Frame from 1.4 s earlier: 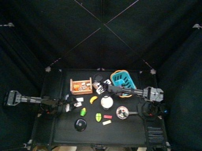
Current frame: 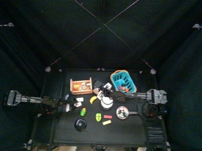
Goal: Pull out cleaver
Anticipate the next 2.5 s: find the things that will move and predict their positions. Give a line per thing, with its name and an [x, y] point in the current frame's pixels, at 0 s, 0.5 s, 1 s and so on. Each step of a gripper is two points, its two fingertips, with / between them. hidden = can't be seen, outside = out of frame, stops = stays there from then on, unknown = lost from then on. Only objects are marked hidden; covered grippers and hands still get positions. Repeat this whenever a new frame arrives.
black-handled toy cleaver: [101, 87] [101, 87] [101, 87] [102, 86] [105, 86] [107, 88]
robot's right gripper: [98, 91]/[100, 89] [101, 89]/[102, 88] [101, 87]/[103, 86] [103, 87]/[105, 85] [104, 88]/[105, 87] [109, 92]/[110, 90]

